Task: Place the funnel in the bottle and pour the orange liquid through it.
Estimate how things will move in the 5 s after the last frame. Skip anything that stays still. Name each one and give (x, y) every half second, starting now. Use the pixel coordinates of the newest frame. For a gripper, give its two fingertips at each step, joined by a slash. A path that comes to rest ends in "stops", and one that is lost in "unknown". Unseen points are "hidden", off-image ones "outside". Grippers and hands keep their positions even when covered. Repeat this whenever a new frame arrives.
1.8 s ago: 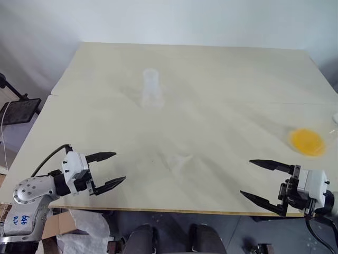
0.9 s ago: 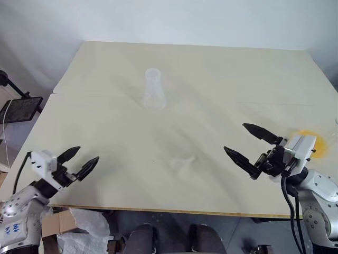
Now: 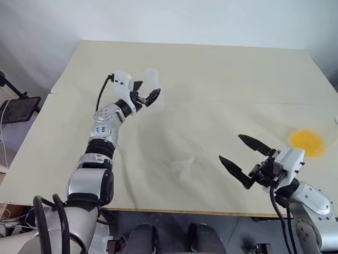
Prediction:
translucent conical flask: (153, 91) (154, 90) (184, 110) (213, 129) stops
clear plastic funnel: (182, 166) (189, 171) (184, 167) (178, 162) (178, 162) (178, 162) (190, 171) (189, 171) (180, 163) (181, 159) (180, 162)
left gripper: (143, 81)/(161, 88) (146, 75)/(162, 81) (180, 93)/(191, 105) (214, 111)/(220, 129) (205, 107)/(211, 127) (197, 102)/(202, 125) (132, 130)/(139, 151) (123, 155)/(131, 177) (157, 156)/(166, 177) (173, 153)/(178, 165) (172, 154)/(180, 173)
right gripper: (238, 135)/(219, 156) (235, 134)/(215, 155) (254, 139)/(229, 158) (273, 144)/(243, 161) (270, 144)/(242, 162) (268, 141)/(240, 160) (240, 142)/(224, 169) (230, 149)/(220, 179) (256, 166)/(244, 195) (260, 170)/(246, 198) (257, 170)/(242, 197)

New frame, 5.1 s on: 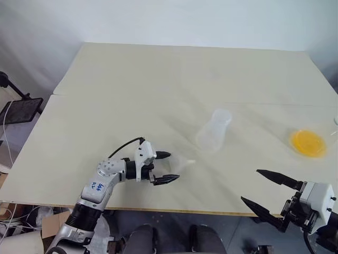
clear plastic funnel: (180, 163) (181, 161) (180, 162) (183, 156) (177, 133) (197, 113) (212, 106) (226, 105) (232, 104) (224, 109) (227, 112)
left gripper: (172, 154)/(180, 176) (163, 147)/(171, 166) (173, 142)/(180, 159) (173, 152)/(173, 155) (166, 128)/(167, 130) (186, 105)/(186, 107) (200, 98)/(201, 100) (213, 99)/(214, 101) (219, 98)/(219, 100) (211, 104)/(212, 106) (215, 106)/(216, 108)
right gripper: (256, 170)/(241, 196) (256, 171)/(240, 198) (254, 170)/(238, 196) (248, 166)/(235, 196) (254, 168)/(237, 195) (272, 159)/(247, 179) (278, 154)/(248, 171) (276, 152)/(246, 168) (273, 150)/(243, 165) (270, 149)/(241, 164) (271, 147)/(241, 162)

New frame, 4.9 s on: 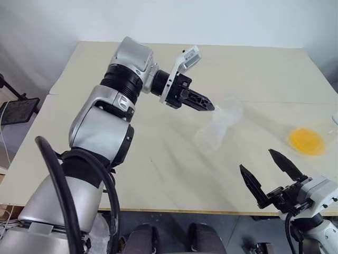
clear plastic funnel: (228, 112) (225, 112) (224, 112) (221, 112) stops
clear plastic juice carafe: (322, 133) (322, 133) (322, 133) (320, 131) (319, 129) (319, 129) (319, 129) (319, 128) (303, 117) (272, 107) (261, 99)
left gripper: (214, 108)/(214, 110) (218, 98)/(221, 102) (197, 97)/(200, 107) (159, 114)/(161, 135) (156, 130)/(159, 154) (159, 131)/(163, 156) (160, 131)/(165, 155) (160, 130)/(166, 155) (161, 129)/(168, 153) (164, 125)/(172, 148) (170, 123)/(180, 145)
right gripper: (269, 149)/(240, 164) (278, 138)/(246, 152) (297, 137)/(262, 149) (325, 162)/(295, 167) (337, 166)/(331, 162) (337, 132)/(332, 128) (337, 115)/(322, 113) (337, 107)/(323, 107) (323, 96)/(302, 96) (282, 85)/(259, 94) (255, 79)/(238, 100)

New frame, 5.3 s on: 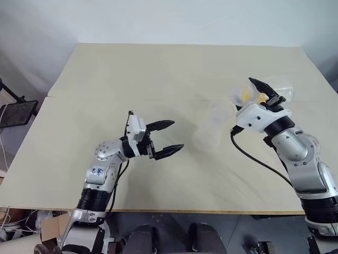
clear plastic juice carafe: (266, 94) (267, 89) (269, 84) (272, 79) (274, 77) (276, 75) (277, 74) (279, 70) (280, 66) (278, 68) (277, 66)
left gripper: (175, 122)/(184, 144) (176, 122)/(185, 144) (177, 122)/(186, 145) (177, 122)/(187, 145) (179, 123)/(189, 145) (181, 123)/(191, 145) (181, 123)/(192, 146) (181, 123)/(192, 146) (180, 123)/(192, 146) (181, 122)/(193, 143) (183, 122)/(195, 143)
right gripper: (249, 77)/(236, 104) (245, 78)/(235, 105) (242, 79)/(234, 105) (239, 79)/(234, 105) (239, 78)/(235, 104) (239, 78)/(236, 103) (240, 77)/(237, 103) (241, 75)/(238, 101) stops

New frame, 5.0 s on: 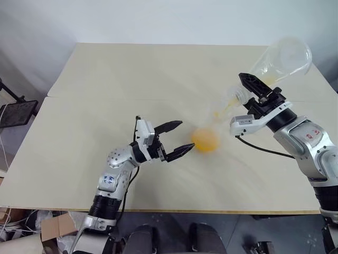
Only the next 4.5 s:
clear plastic juice carafe: (277, 66) (279, 62) (276, 65) (271, 70) (285, 81) (303, 112) (292, 116) (289, 117) stops
left gripper: (183, 122)/(195, 143) (183, 121)/(196, 143) (183, 121)/(196, 143) (184, 121)/(196, 143) (183, 121)/(195, 143) (183, 121)/(194, 143) (183, 119)/(194, 141) (176, 119)/(188, 139) (167, 120)/(178, 141) (149, 129)/(157, 151)
right gripper: (239, 74)/(238, 98) (239, 70)/(239, 95) (237, 72)/(236, 98) (235, 75)/(233, 101) (267, 71)/(254, 95) (330, 85)/(305, 88) (322, 87)/(296, 90) (328, 86)/(298, 87) (329, 90)/(298, 92) (281, 118)/(259, 139)

